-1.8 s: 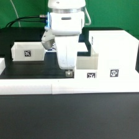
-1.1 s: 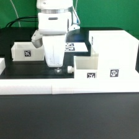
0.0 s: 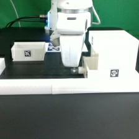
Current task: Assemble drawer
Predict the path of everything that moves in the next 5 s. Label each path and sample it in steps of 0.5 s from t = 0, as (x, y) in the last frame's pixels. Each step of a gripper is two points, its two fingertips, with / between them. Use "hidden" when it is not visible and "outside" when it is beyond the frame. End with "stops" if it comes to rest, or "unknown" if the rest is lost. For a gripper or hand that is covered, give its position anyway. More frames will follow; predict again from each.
white drawer with knob: (101, 71) (104, 71) (106, 71) stops
gripper: (75, 72)/(77, 62) (79, 72)/(81, 62) (81, 73)/(82, 62) (77, 73)/(78, 62) (57, 61)/(62, 53) (51, 55)/(57, 48) (46, 54)/(57, 48) (36, 46)/(53, 43) (35, 45)/(55, 43) (34, 45)/(53, 43) (34, 51)/(52, 50)

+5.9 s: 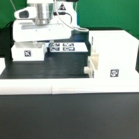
white drawer with knob: (29, 51) (31, 52) (32, 52) (38, 45) (45, 45) (51, 47) (56, 48) (60, 50) (63, 52) (66, 54) (66, 54)
gripper: (39, 53)/(47, 52) (42, 53)/(44, 52) (43, 52)/(44, 52) (50, 45)/(51, 45) (59, 44)/(60, 44) (58, 45)/(60, 45) (61, 46)/(61, 46) (60, 48)/(60, 47) (59, 49)/(59, 49) (60, 51)/(60, 51) (60, 51)/(61, 51)

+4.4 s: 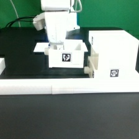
white drawer with knob: (66, 53) (66, 54) (68, 54) (72, 55) (74, 55) (75, 56) (75, 56) (76, 56) (78, 56) (79, 56) (79, 56)
gripper: (60, 51)/(60, 51) (60, 51)/(60, 51) (60, 52)/(60, 51) (64, 53)/(64, 52) (65, 53)/(65, 53) (66, 53)/(66, 53) (66, 54)/(66, 53) (67, 54)/(67, 53) (70, 54)/(70, 53) stops

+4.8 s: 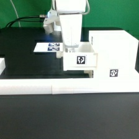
white drawer with knob: (79, 56) (79, 56) (81, 56) (83, 56) (86, 56) (88, 56) (88, 56) (88, 56) (88, 56) (94, 56) (99, 56)
gripper: (70, 54)/(70, 53) (70, 54)/(70, 53) (73, 53)/(72, 53) (72, 54)/(71, 53) (76, 54)/(76, 54) (77, 55)/(75, 51) (75, 46)/(72, 40) (64, 43)/(63, 37) (52, 56)/(51, 48) (64, 59)/(65, 50) (75, 60)/(75, 51)

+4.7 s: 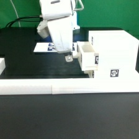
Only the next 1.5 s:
white drawer with knob: (96, 56) (100, 56) (105, 55) (108, 55)
gripper: (69, 59)/(69, 50) (78, 61)/(79, 52) (81, 60)/(82, 51) (73, 55)/(76, 47)

